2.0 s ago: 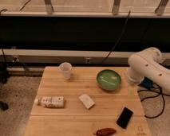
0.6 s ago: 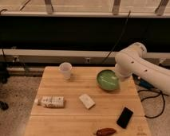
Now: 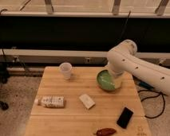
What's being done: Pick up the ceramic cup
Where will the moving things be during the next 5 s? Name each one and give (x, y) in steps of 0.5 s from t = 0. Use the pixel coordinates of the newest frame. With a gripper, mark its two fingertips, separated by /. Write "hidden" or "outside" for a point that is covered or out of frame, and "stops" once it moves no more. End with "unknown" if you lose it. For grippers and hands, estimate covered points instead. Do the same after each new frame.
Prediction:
robot's right gripper: (116, 87)/(106, 70) (112, 85)/(102, 68) (107, 82)/(96, 66) (101, 79)/(89, 64) (96, 76)/(83, 62) (91, 74)/(78, 61) (88, 72)/(74, 60) (84, 72)/(70, 61) (82, 72)/(68, 61) (81, 73)/(67, 62) (80, 73)/(66, 63)

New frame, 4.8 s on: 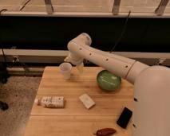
robot's right gripper: (80, 73)/(67, 63) (80, 74)/(66, 64) (80, 74)/(66, 65) (80, 75)/(66, 66) (80, 76)/(67, 67) (80, 77)/(67, 68) (80, 77)/(67, 69) (81, 78)/(67, 69) stops

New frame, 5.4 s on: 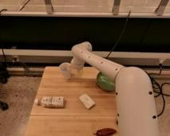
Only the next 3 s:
white cup: (66, 71) (67, 71) (67, 70) (68, 68) (68, 66) stops
robot's right gripper: (78, 77)/(69, 71) (73, 75)/(72, 74) (72, 74)/(71, 73) (73, 71)/(72, 70) (74, 69)/(73, 68) stops

